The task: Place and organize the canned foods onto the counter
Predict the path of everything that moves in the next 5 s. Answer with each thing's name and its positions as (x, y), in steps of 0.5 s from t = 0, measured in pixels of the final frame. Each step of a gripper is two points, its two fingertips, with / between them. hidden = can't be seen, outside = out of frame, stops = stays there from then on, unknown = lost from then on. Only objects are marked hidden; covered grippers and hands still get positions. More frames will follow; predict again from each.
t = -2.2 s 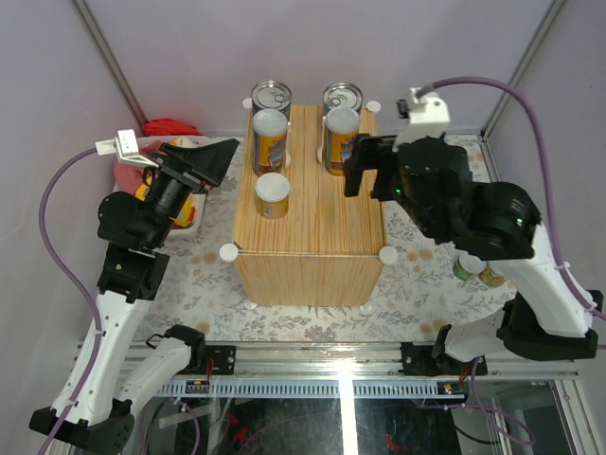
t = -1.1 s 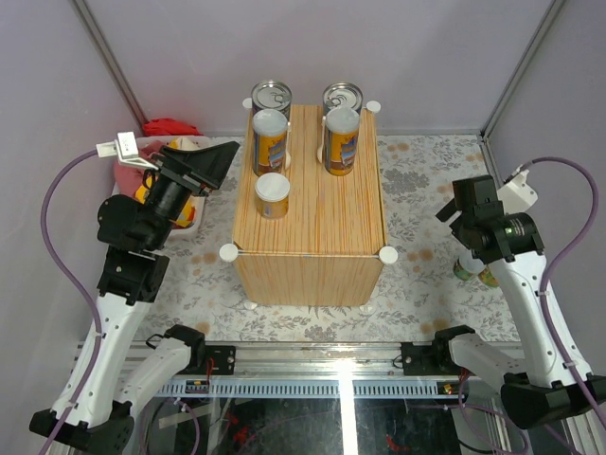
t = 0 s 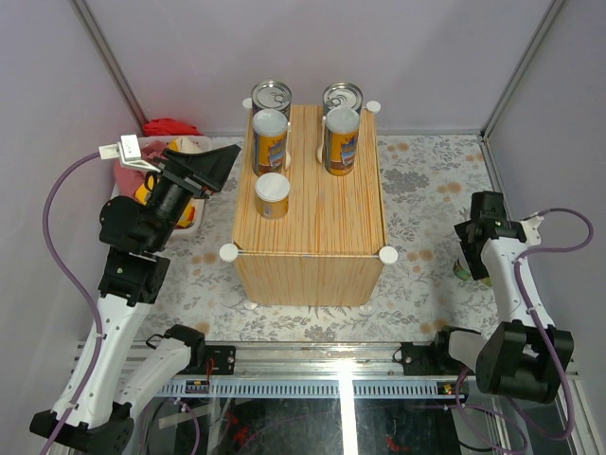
small green can with white lid: (469, 265) (469, 265) (468, 263) (467, 259) (458, 220) (450, 172) (426, 150) (369, 170) (343, 183) (337, 187) (337, 187)
robot's left gripper: (221, 151)/(236, 144) (222, 152)/(237, 145) (227, 157)/(243, 148) (228, 157)/(243, 148) (228, 156)/(243, 149) (227, 153)/(242, 148) (228, 154)/(243, 149) stops
robot's right gripper: (465, 240)/(477, 272) (466, 244)/(476, 275) (465, 250)/(473, 273) (461, 248)/(474, 270) (450, 208)/(469, 227) (442, 161)/(469, 175) (407, 139)/(439, 146) (348, 170)/(381, 166) (325, 187)/(356, 180) (322, 190)/(353, 182) (321, 190)/(352, 183)

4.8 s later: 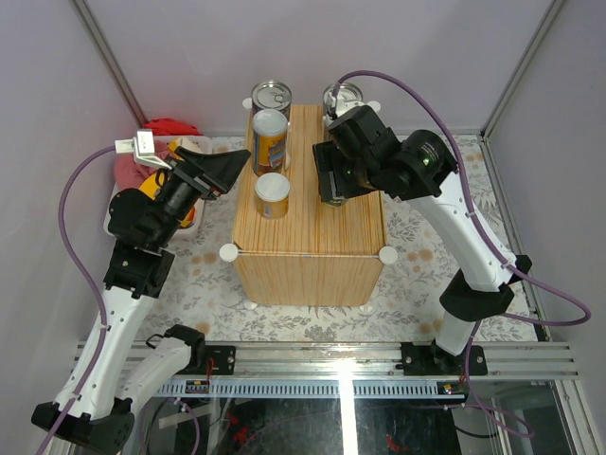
robot's left gripper: (232, 156)/(247, 150) (232, 156)/(247, 150) (232, 156)/(247, 150) (232, 156)/(247, 150) (232, 156)/(246, 150) (232, 157)/(247, 150) (227, 162)/(241, 157) (223, 166)/(239, 162) (224, 168)/(240, 163) (227, 167)/(244, 161) (228, 169)/(246, 162)
robot's right gripper: (321, 190)/(352, 183) (321, 191)/(352, 183) (319, 190)/(355, 181) (322, 183)/(357, 175) (392, 171)/(431, 175) (452, 197)/(482, 222) (484, 214)/(499, 246) (491, 245)/(501, 277) (494, 250)/(503, 280) (496, 252)/(505, 282) (499, 253)/(509, 277)

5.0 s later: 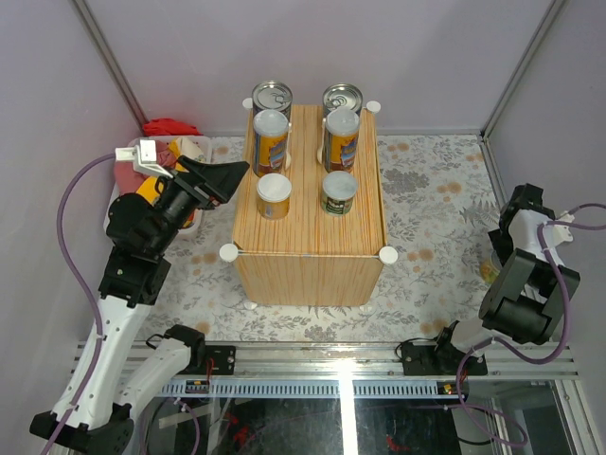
wide orange-green can with clear lid: (496, 266) (489, 217) (465, 122) (357, 133) (313, 187) (301, 223) (296, 229) (293, 228) (294, 228) (298, 228) (304, 225)
robot's left gripper: (228, 169)/(246, 162) (230, 168)/(248, 161) (230, 168)/(248, 160) (231, 168)/(249, 159) (231, 167)/(249, 158) (233, 167)/(251, 158) (234, 168)/(251, 158) (234, 168)/(252, 159) (235, 168)/(252, 158) (235, 167)/(252, 157) (222, 162)/(242, 151)
robot's right gripper: (498, 252)/(509, 276) (484, 204)/(506, 225) (460, 109)/(492, 126) (355, 126)/(393, 122) (310, 190)/(343, 170) (295, 224)/(324, 203) (287, 232)/(316, 211) (283, 231)/(312, 210) (277, 232)/(310, 209) (276, 231)/(311, 207) (300, 210)/(337, 187)

